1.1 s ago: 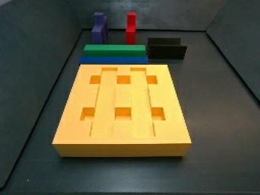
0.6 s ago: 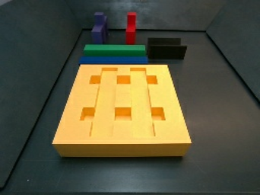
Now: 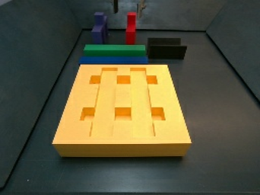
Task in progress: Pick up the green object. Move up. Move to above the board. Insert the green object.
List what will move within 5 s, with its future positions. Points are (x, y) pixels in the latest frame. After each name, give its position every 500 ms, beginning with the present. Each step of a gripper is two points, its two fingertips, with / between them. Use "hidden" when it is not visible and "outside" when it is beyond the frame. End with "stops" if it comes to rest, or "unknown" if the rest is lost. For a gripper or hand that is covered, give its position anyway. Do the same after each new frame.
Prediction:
green rectangular bar: (115, 50) (115, 50) (115, 50) (115, 50) (115, 50) (115, 50) (114, 50) (114, 50) (114, 48) (114, 38) (111, 11)
robot gripper: (140, 17)/(116, 13) (135, 33)/(119, 24) (131, 40)/(122, 29) (124, 49)/(122, 36) (116, 54)/(117, 42) (114, 55)/(114, 46) (113, 54)/(113, 48) (113, 54)/(113, 48) (113, 50)/(113, 45) (113, 39)/(113, 35) (109, 12)/(110, 8)

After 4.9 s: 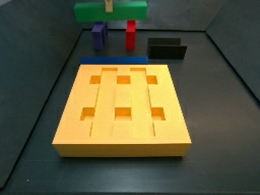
green rectangular bar: (111, 11) hidden hidden hidden hidden hidden hidden (93, 24) (93, 47) (94, 70) (96, 83)
robot gripper: (109, 12)/(110, 8) outside outside outside outside outside outside (112, 16)/(82, 14) (109, 42)/(82, 40) (107, 67)/(82, 66) (108, 81)/(85, 79)

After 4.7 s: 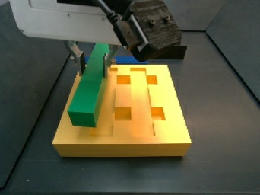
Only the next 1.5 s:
green rectangular bar: (94, 79) (98, 85) (102, 91) (104, 94)
robot gripper: (106, 78)/(82, 76) (110, 82)/(87, 81) (114, 87)/(91, 86) (117, 90)/(94, 89)

